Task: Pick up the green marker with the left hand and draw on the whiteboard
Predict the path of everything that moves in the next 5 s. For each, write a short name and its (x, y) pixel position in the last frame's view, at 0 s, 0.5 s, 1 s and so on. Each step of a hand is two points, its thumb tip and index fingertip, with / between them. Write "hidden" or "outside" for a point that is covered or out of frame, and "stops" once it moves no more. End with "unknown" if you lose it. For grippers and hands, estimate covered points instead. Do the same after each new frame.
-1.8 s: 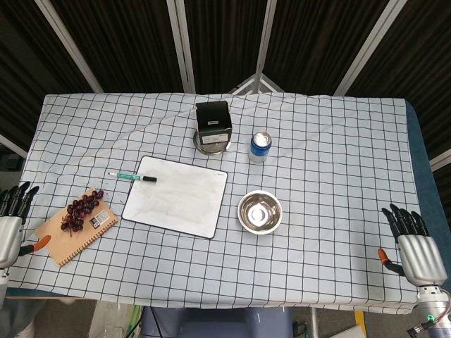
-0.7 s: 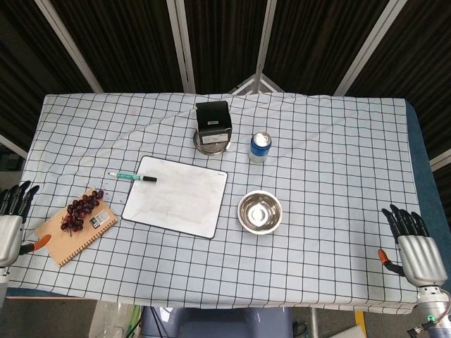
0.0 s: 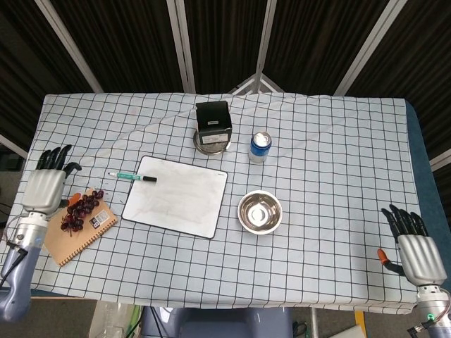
green marker with black cap: (133, 177) (133, 177) (133, 177) (133, 177) (137, 177) (142, 172) (174, 175) (197, 184) (205, 193) (203, 193) (192, 184)
left robot hand: (78, 195)/(80, 168) (102, 182)/(105, 166) (117, 181)/(119, 168) (129, 180)/(131, 170) (134, 180)/(136, 173) (142, 176)/(143, 169) (175, 179)/(174, 172) (198, 189)/(198, 181) (206, 197)/(207, 189) (204, 198)/(205, 189) (193, 188)/(193, 181)

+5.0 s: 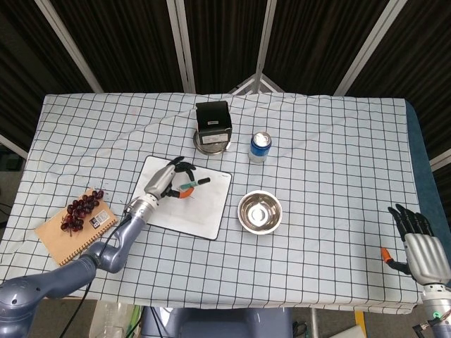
green marker with black cap: (192, 184) (166, 156) (183, 166) (199, 175) (203, 180) (190, 183) (176, 177) (182, 174) (197, 179) (202, 183) (203, 180)
left robot hand: (193, 188)/(193, 181) (168, 161)/(167, 152) (185, 170)/(184, 163) (200, 179)/(200, 171) (205, 184)/(204, 177) (191, 188)/(191, 180) (178, 182)/(177, 174) (184, 178)/(183, 170) (198, 184)/(198, 176) (203, 187)/(202, 180) (204, 185)/(203, 177)

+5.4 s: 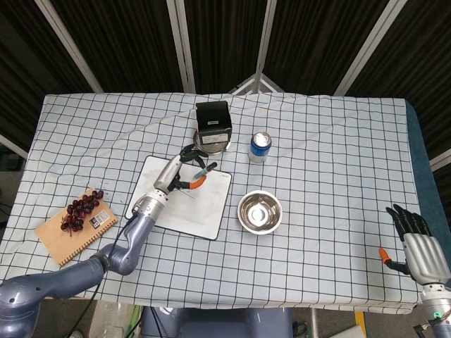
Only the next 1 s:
green marker with black cap: (203, 172) (163, 173) (116, 186)
left robot hand: (205, 177)/(204, 168) (164, 177)/(165, 169) (113, 190)/(112, 182)

